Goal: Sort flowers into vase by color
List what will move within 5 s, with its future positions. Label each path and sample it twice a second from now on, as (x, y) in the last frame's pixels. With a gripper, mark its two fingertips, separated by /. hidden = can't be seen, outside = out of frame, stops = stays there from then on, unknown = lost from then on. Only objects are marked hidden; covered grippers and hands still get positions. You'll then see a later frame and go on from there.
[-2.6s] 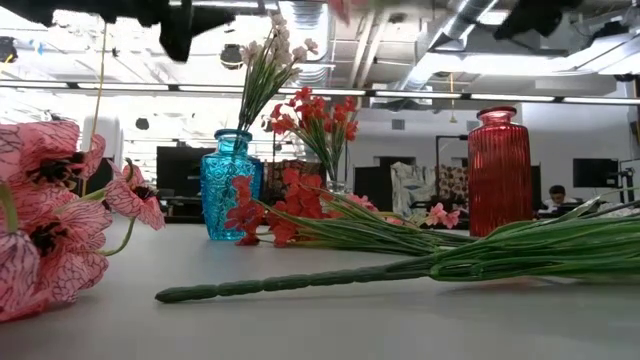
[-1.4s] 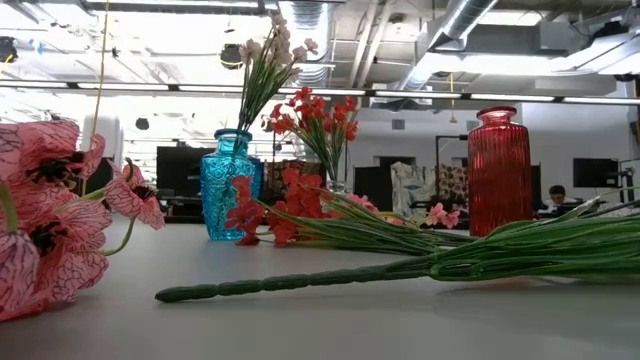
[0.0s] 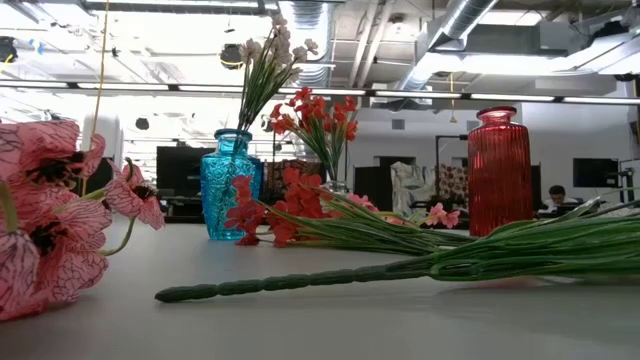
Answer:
pink poppy bouquet: hidden (318, 5) (314, 12) (314, 12) (313, 12) hidden (430, 5) (470, 20) (465, 24) (463, 25) (448, 35)
robot's right gripper: outside outside outside outside outside outside outside outside outside outside outside/(445, 4)

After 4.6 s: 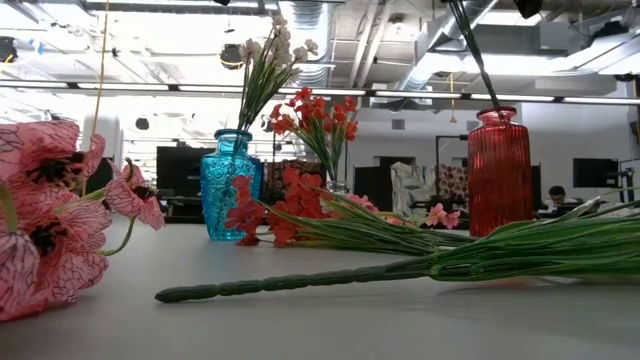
pink poppy bouquet: (463, 25) (447, 35) (446, 35) (447, 35) (450, 35) (453, 35) (457, 36) (461, 37) (463, 38) (466, 38) (469, 38)
robot's left gripper: outside outside outside outside outside outside (361, 9)/outside outside (234, 14)/(230, 3) (219, 56)/(215, 48) (219, 56)/(215, 49)
robot's right gripper: outside outside/(445, 5) outside/(471, 4) outside/(482, 8) outside/(480, 11) outside/(476, 17) (482, 6)/(480, 23) (475, 31)/(479, 46) (479, 95)/(492, 107) (462, 149)/(479, 159) (423, 186)/(440, 199)

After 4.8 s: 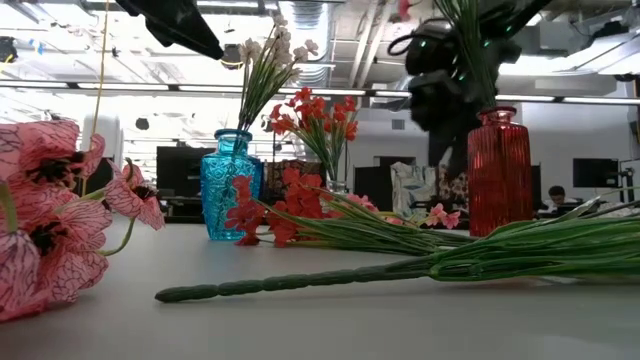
small pink blossom bouquet: (425, 222) (425, 222) (425, 222) (425, 224) (426, 225) (417, 193) (444, 119) (466, 54) (479, 28) (485, 20) (483, 28)
green leafy flower bunch: (500, 257) (500, 257) (500, 257) (500, 257) (511, 257) stops
robot's right gripper: (431, 164)/(448, 179) (406, 210)/(425, 223) (393, 217)/(413, 230) (399, 231)/(411, 238) (404, 234)/(405, 235) (396, 182)/(397, 182) (427, 111)/(427, 111) (463, 45)/(464, 46) outside outside outside

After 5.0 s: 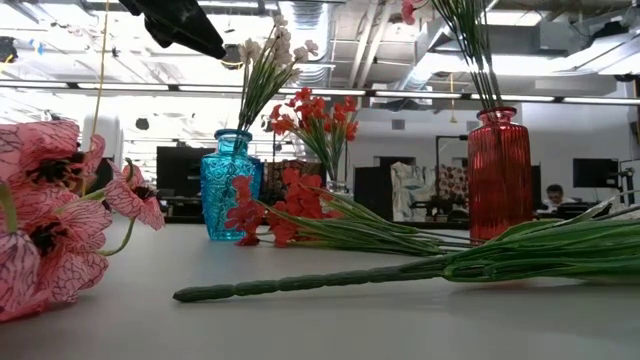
small pink blossom bouquet: (483, 28) (483, 32) (484, 37) (482, 41) (481, 44) stops
pink poppy bouquet: (45, 218) (45, 218) (45, 218) (45, 218) (45, 218) (45, 218) (45, 218) (45, 218) (45, 218) (45, 218) (69, 222)
robot's left gripper: (221, 55)/(219, 47) (221, 55)/(219, 47) (221, 55)/(219, 47) (221, 55)/(219, 47) (221, 55)/(218, 47) (213, 53)/(206, 42) (83, 35)/outside (14, 40)/outside outside outside outside
robot's right gripper: outside outside outside outside outside outside/(536, 28) outside/(542, 27) outside/(542, 27) outside/(541, 26) outside/(541, 26) (561, 6)/(538, 43)

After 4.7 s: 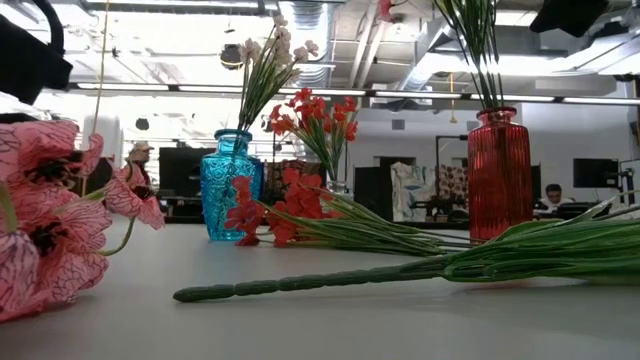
pink poppy bouquet: (45, 218) (84, 225) (141, 151) (147, 61) (212, 27) (245, 19) (308, 8) (491, 9) (495, 12) stops
robot's left gripper: outside outside outside (192, 19)/(192, 19) outside outside outside outside outside outside outside
robot's right gripper: outside/(540, 30) (559, 16)/(537, 51) (556, 18)/(534, 53) (553, 14)/(531, 49) outside/(520, 2) outside outside outside outside outside outside

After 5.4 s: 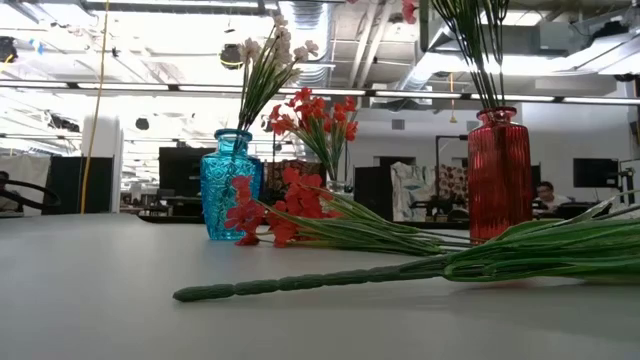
pink poppy bouquet: (496, 16) (496, 16) (497, 18) (500, 24) (505, 20) (507, 19) (509, 18) (505, 18) (505, 23) (503, 24) (496, 28)

